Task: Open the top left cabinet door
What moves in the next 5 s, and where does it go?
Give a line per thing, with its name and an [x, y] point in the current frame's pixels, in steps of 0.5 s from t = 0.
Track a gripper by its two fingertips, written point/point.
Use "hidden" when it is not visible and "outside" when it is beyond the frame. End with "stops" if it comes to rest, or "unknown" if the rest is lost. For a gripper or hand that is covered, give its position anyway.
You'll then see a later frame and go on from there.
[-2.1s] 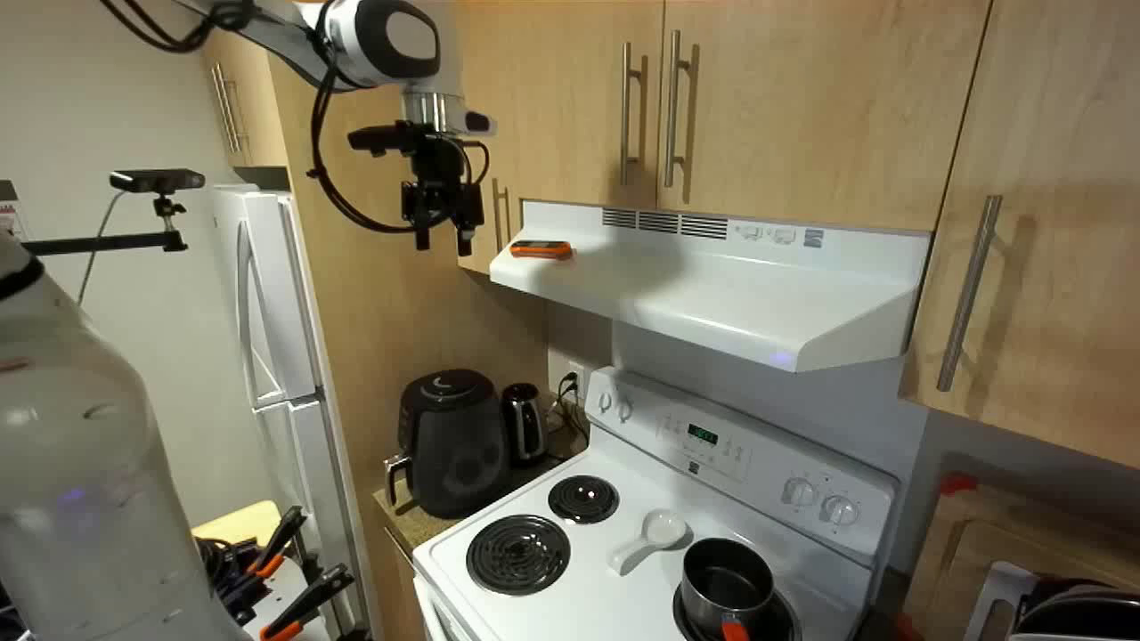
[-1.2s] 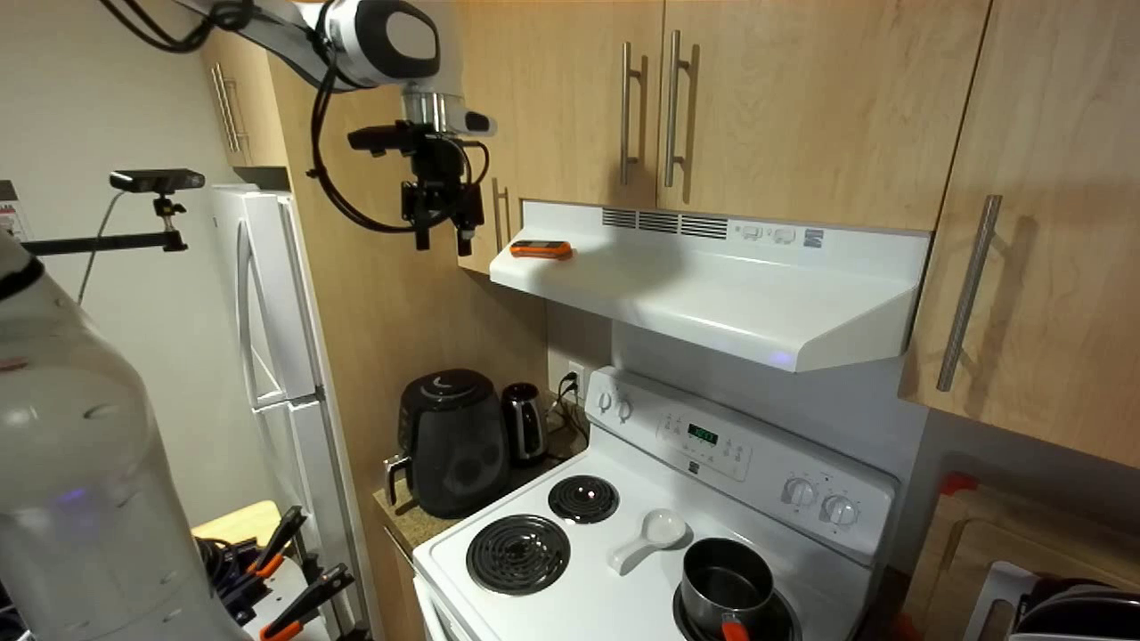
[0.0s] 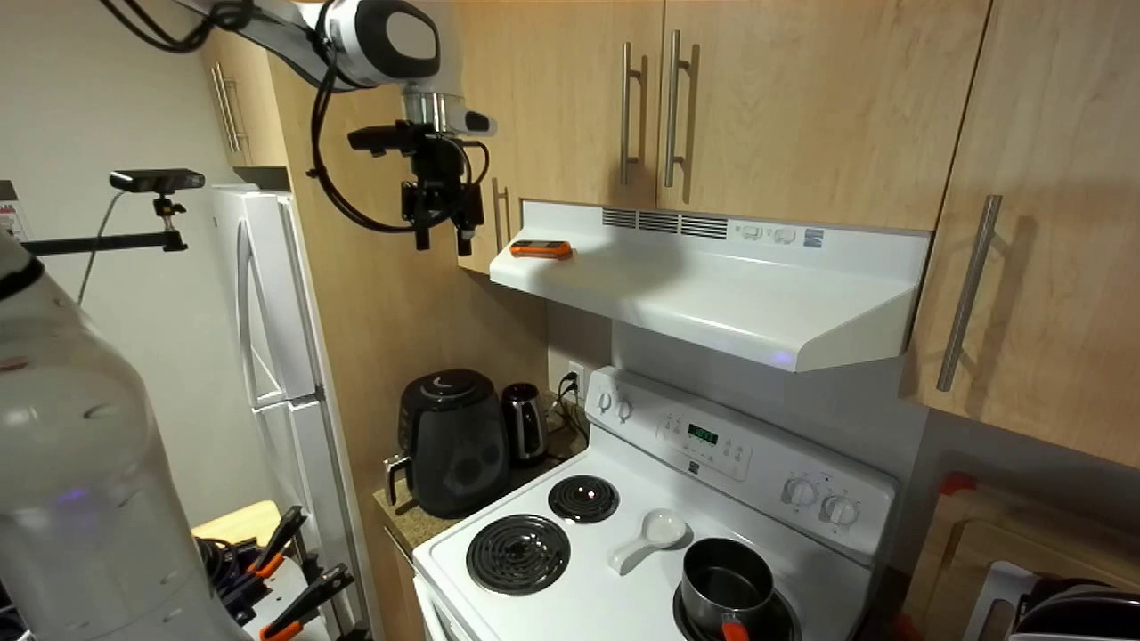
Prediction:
gripper: [464, 256]/[427, 251] [464, 256]/[427, 251] [464, 255]/[427, 251] [468, 260]/[430, 256] [504, 271]/[466, 268] [530, 275]/[491, 275] [530, 274]/[491, 275] [530, 274]/[491, 275] [530, 274]/[491, 275] [530, 274]/[491, 274] [514, 266]/[475, 267]

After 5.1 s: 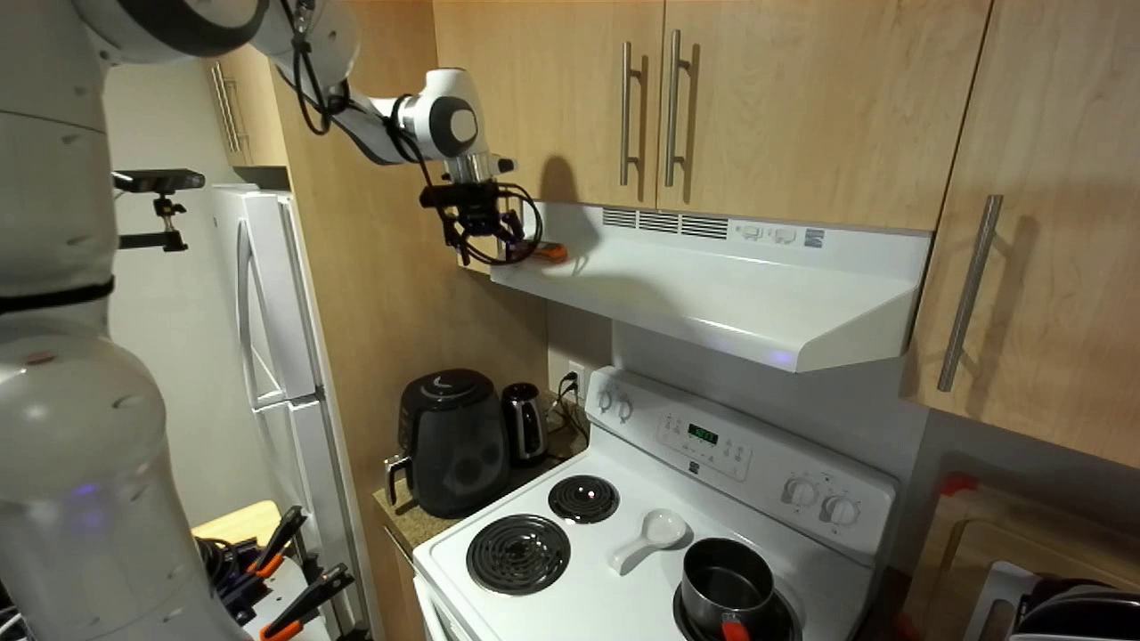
gripper: [509, 263]/[470, 265] [491, 248]/[450, 251] [506, 250]/[466, 257] [521, 236]/[482, 247] [524, 229]/[485, 241] [523, 227]/[485, 240] [511, 233]/[473, 244] [519, 237]/[482, 249] stops

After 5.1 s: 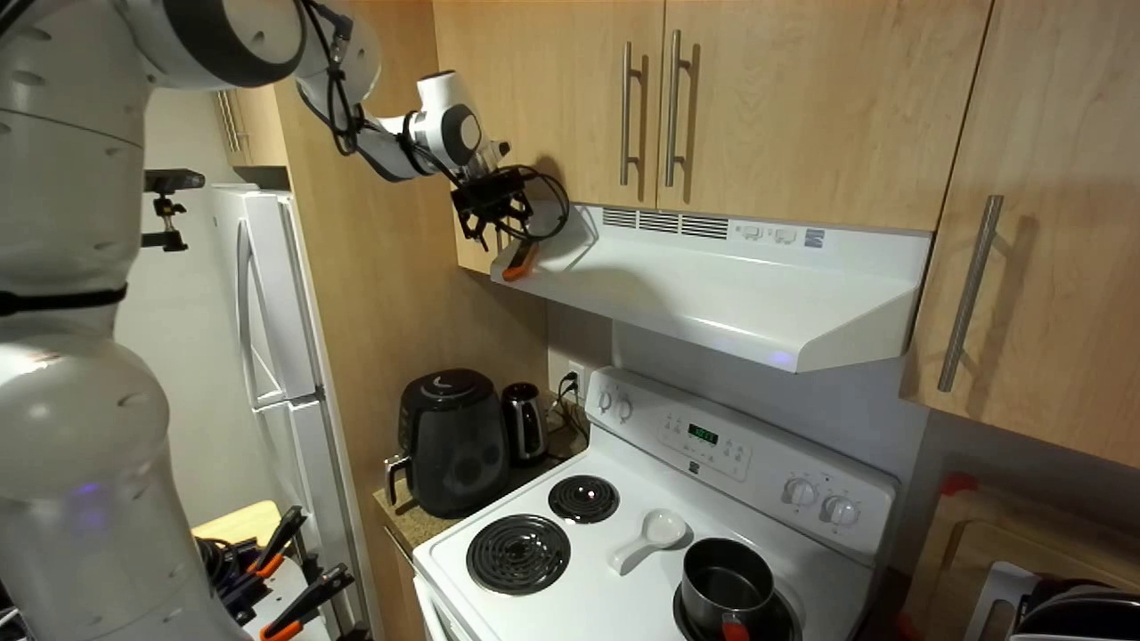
gripper: [526, 236]/[489, 249] [526, 236]/[489, 249] [525, 236]/[489, 249] [506, 230]/[470, 244] [495, 223]/[459, 237] [488, 213]/[456, 230] [482, 217]/[452, 232] [490, 226]/[459, 240] [505, 214]/[474, 231] [507, 208]/[475, 224] [500, 205]/[468, 223]

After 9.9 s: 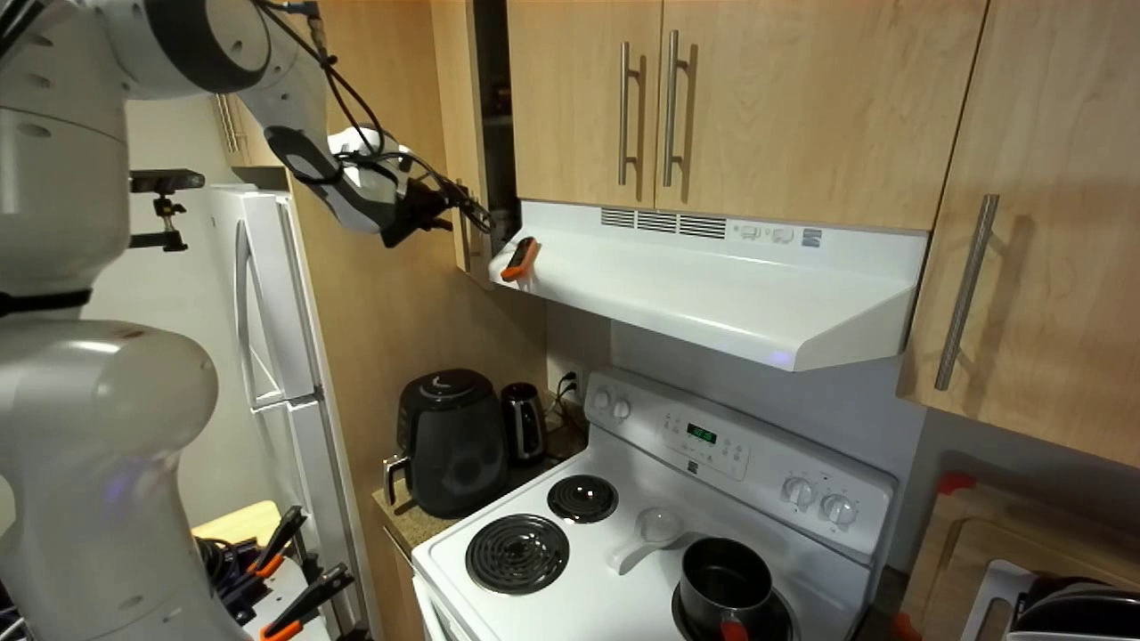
wooden cabinet door: [463, 135] [452, 138] [436, 139] [423, 139] [422, 139] [414, 139] [405, 139] [399, 139] stops
gripper: [475, 209]/[453, 225] [458, 209]/[435, 225] [432, 210]/[407, 224] [409, 208]/[383, 221] [407, 208]/[382, 222] [396, 206]/[375, 224] [366, 189]/[350, 212] [355, 181]/[338, 207] [340, 174]/[321, 201] [335, 173]/[316, 200] [331, 176]/[305, 201]

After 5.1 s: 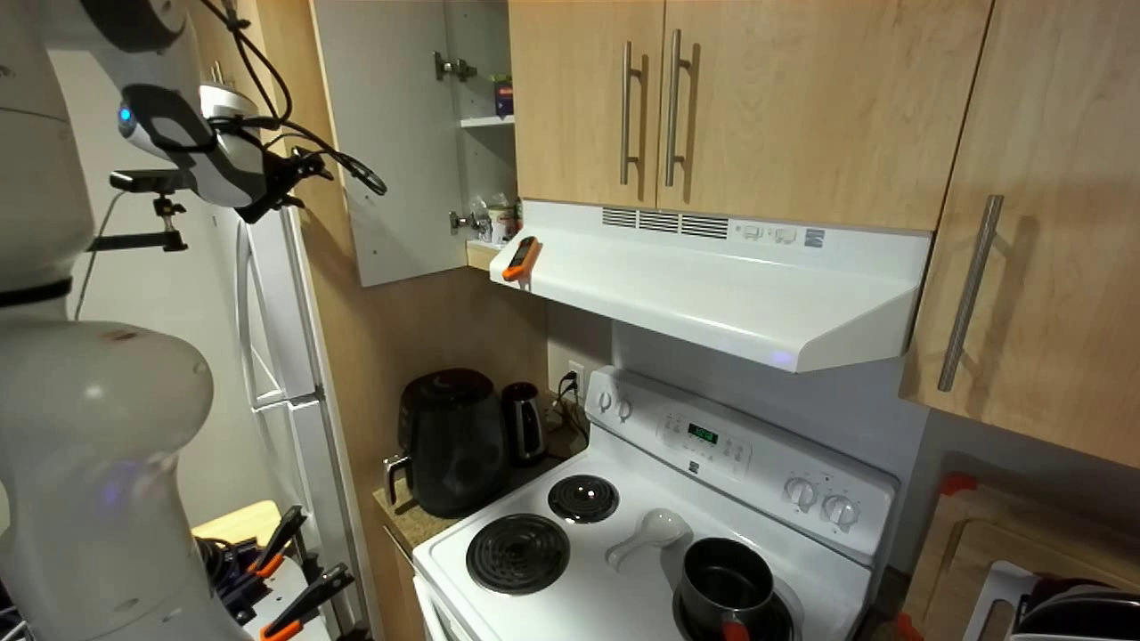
gripper: [330, 177]/[304, 202] [337, 186]/[309, 210] [362, 205]/[333, 226] [388, 222]/[358, 239] [412, 236]/[384, 250] [457, 244]/[431, 254] [483, 255]/[456, 256] [481, 270]/[453, 260] [484, 275]/[458, 261] [470, 250]/[444, 237] [454, 225]/[429, 214]

